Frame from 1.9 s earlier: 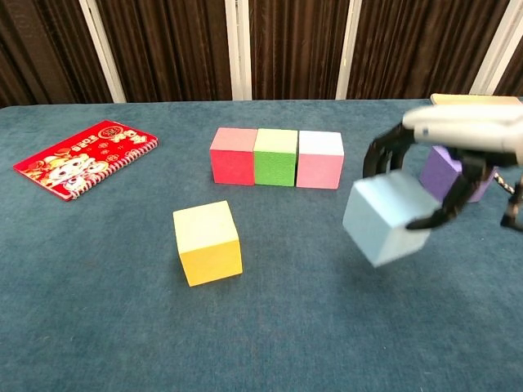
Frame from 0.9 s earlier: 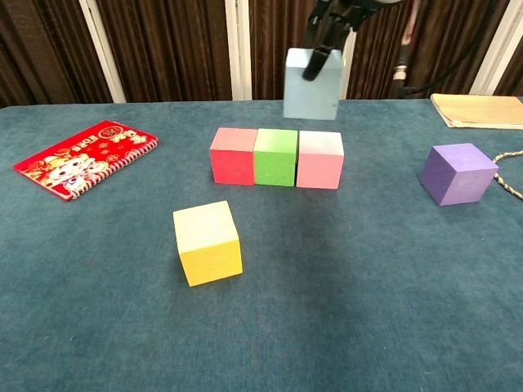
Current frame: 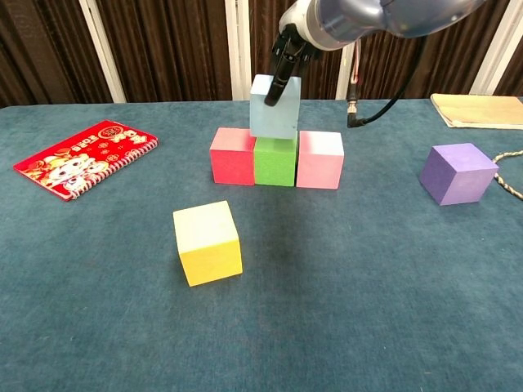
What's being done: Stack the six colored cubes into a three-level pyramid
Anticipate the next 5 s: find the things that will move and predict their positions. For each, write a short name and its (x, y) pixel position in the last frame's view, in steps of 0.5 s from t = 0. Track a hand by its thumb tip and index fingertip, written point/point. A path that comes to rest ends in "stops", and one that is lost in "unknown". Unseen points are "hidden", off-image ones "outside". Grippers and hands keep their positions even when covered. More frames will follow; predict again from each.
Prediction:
light blue cube: (275, 106) (264, 112) (254, 117) (247, 120) stops
right robot hand: (268, 103)/(272, 77) (258, 108)/(262, 82) (247, 113)/(252, 87) (240, 117)/(244, 91) (239, 120)/(242, 93) (240, 121)/(243, 93) (241, 118)/(244, 91) (241, 120)/(243, 89) (239, 124)/(239, 84) (234, 118)/(234, 75) (242, 95)/(242, 51)

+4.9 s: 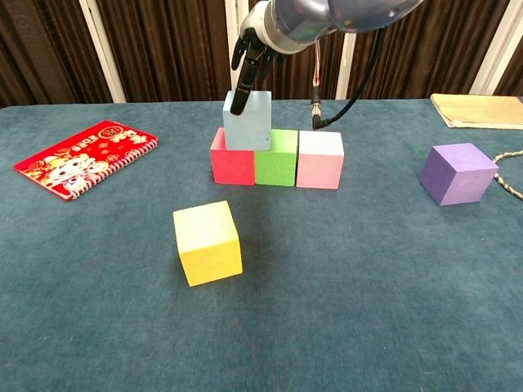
purple cube: (458, 173) (458, 173) (458, 173) (458, 173) (458, 173) (458, 173) (458, 173) (458, 173) (457, 172) (455, 169) (456, 153)
right robot hand: (235, 113)/(234, 69) (262, 47)/(266, 3) (441, 63)/(430, 15) (503, 152)/(461, 91) (494, 168)/(452, 112) (481, 176)/(442, 123) (474, 180)/(434, 128) (467, 177)/(440, 141) (465, 175)/(441, 145) (462, 172)/(440, 142) (463, 155)/(440, 125)

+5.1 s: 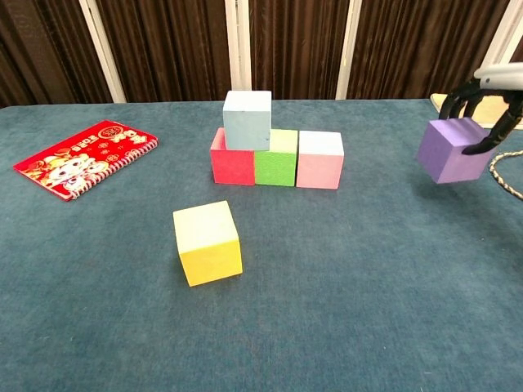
purple cube: (457, 149) (417, 102) (364, 80) (328, 105) (313, 115) (298, 116) (297, 116) (298, 118) (300, 119) (297, 121) (295, 120)
right robot hand: (463, 152)/(440, 122) (422, 100)/(403, 69) (363, 74)/(351, 46) (321, 101)/(319, 76) (305, 111)/(304, 84) (291, 113)/(292, 86) (290, 113)/(292, 86) (290, 116)/(292, 89) (292, 117)/(294, 90) (289, 118)/(291, 91) (288, 118)/(289, 91)

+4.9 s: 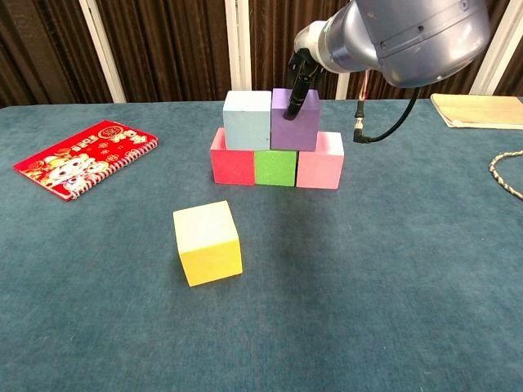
right robot hand: (288, 118)/(289, 91) (287, 119)/(288, 91) (286, 120)/(288, 92) (286, 122)/(288, 93) (286, 122)/(287, 93) (284, 129)/(285, 90) (286, 129)/(286, 89) (288, 128)/(287, 89) (288, 126)/(287, 88) (287, 130)/(284, 90) (289, 120)/(287, 82)

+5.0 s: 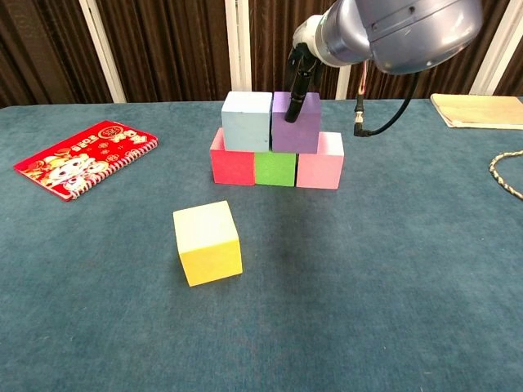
yellow cube: (208, 243) (208, 243) (208, 243) (208, 243) (208, 243) (208, 243) (208, 243) (208, 243) (208, 239) (209, 235) (222, 219)
right robot hand: (289, 120)/(287, 82) (287, 110)/(282, 75) (319, 62)/(302, 16) (333, 164)/(305, 103) (306, 237)/(276, 157) (257, 256)/(232, 168) (230, 255)/(208, 171) (217, 261)/(201, 193) (210, 251)/(200, 199) (207, 244)/(201, 201) (220, 226)/(213, 184)

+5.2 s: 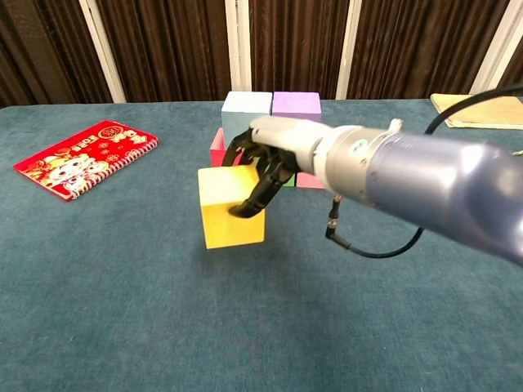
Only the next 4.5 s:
yellow cube: (232, 206) (337, 166) (380, 123) (375, 61) (292, 35) (275, 54) (267, 69) (257, 76) stops
right robot hand: (230, 212)/(224, 169) (341, 171)/(323, 129) (382, 127)/(365, 87) (373, 61)/(362, 23) (289, 27)/(290, 0) (272, 49)/(278, 19) (264, 64)/(271, 36) (254, 71)/(261, 43) stops

